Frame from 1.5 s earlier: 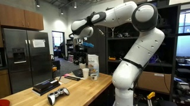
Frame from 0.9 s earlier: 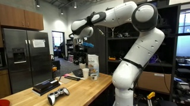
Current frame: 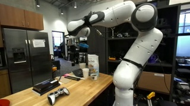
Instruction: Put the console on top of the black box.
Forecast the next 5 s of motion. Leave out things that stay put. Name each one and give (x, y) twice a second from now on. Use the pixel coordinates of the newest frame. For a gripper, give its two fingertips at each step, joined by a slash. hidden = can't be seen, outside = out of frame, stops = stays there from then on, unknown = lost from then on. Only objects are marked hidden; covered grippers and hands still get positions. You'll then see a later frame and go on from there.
gripper: (77, 65)/(73, 67) (67, 66)/(66, 70) (61, 71)/(63, 75) (57, 79)/(61, 82) (62, 80)/(62, 84) (66, 82)/(62, 87) (70, 85)/(63, 90) (71, 84)/(62, 89) (69, 86)/(61, 90) (70, 89)/(62, 94) (68, 88)/(61, 94)

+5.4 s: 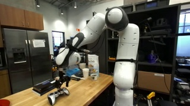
silver and black game controller: (58, 95) (58, 95) (58, 95) (58, 95) (58, 95) (58, 95) (59, 94) (58, 94) (56, 93) stops
gripper: (67, 87)/(59, 92) (69, 88)/(62, 94) (70, 88)/(63, 94) (70, 88)/(63, 94) (70, 89)/(63, 94) (70, 92)/(63, 98) (69, 92)/(65, 96) (70, 88)/(64, 94) (66, 87)/(63, 91) (64, 90)/(64, 90) (62, 93)/(62, 93)

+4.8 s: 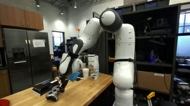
gripper: (63, 92)/(63, 92) (60, 94)/(59, 95) (59, 91)/(55, 97) (59, 91)/(50, 98) (58, 92)/(48, 98) (57, 92)/(48, 98) (56, 94)/(46, 99) (54, 96)/(41, 101) (52, 97)/(39, 101) (52, 98)/(39, 102) (48, 99)/(43, 101)

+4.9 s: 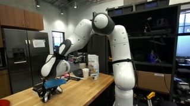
gripper: (49, 99)/(43, 101) (48, 99)/(42, 101) (49, 99)/(44, 102) (48, 99)/(43, 102) (48, 96)/(42, 99) (50, 90)/(44, 93) (55, 87)/(48, 94) (59, 89)/(56, 95) (58, 89)/(55, 95) (54, 86)/(53, 93) (49, 89)/(51, 97)

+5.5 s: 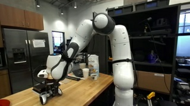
silver and black game controller: (51, 95) (51, 95) (51, 93) (52, 89) (54, 84) (54, 79) (53, 78) (52, 78) (50, 78) (49, 79) (48, 80)
gripper: (48, 91)/(53, 97) (48, 91)/(53, 95) (48, 91)/(53, 95) (51, 86)/(54, 91) (52, 82)/(55, 87) (53, 77)/(56, 81) (51, 74)/(54, 78) (51, 75)/(53, 79) (49, 75)/(51, 79) (48, 77)/(51, 81) (47, 77)/(49, 81)

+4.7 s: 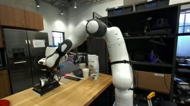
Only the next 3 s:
gripper: (48, 77)/(50, 81) (46, 77)/(48, 81) (46, 78)/(48, 82) (46, 79)/(49, 84) (46, 79)/(49, 84) (46, 76)/(49, 82) (49, 73)/(52, 78)

